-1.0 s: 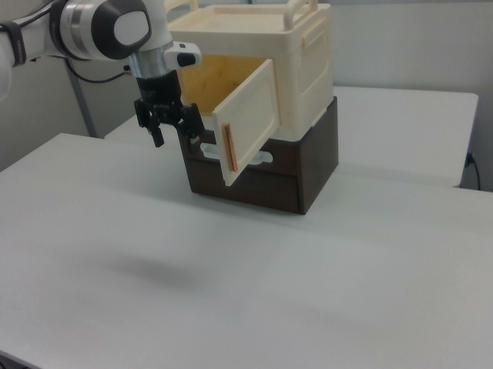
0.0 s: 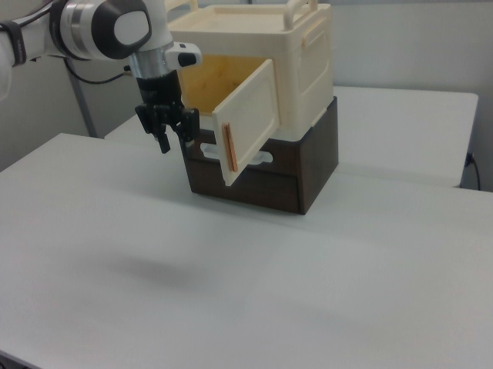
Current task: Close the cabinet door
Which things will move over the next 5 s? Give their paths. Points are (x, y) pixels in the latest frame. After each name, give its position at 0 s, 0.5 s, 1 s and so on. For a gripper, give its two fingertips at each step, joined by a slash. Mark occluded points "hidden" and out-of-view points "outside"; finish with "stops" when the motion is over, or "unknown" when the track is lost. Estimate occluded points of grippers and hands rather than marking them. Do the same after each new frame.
cream cabinet door with copper handle: (248, 121) (248, 121) (248, 121) (248, 121) (248, 121) (248, 121) (235, 111) (219, 98) (226, 91) stops
gripper: (190, 156)/(168, 152) (182, 153)/(182, 153) (182, 103)/(182, 103) (224, 64)/(223, 64) (264, 77)/(264, 77) (265, 95)/(265, 95) (239, 96)/(239, 96) (227, 84)/(226, 84) (234, 81)/(233, 81) (239, 72)/(239, 72) (238, 79)/(238, 79)

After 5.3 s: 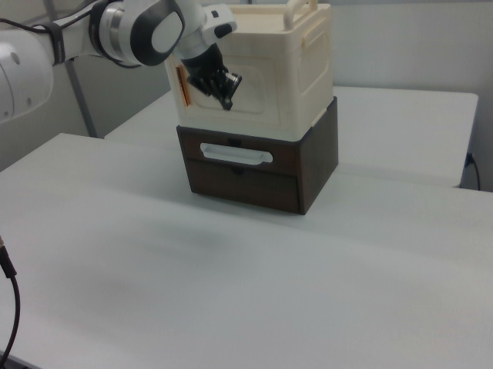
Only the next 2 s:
gripper: (230, 107)/(229, 107) (193, 142)/(193, 142) (172, 149)/(159, 148) (183, 148)/(150, 145) (185, 148)/(151, 145)

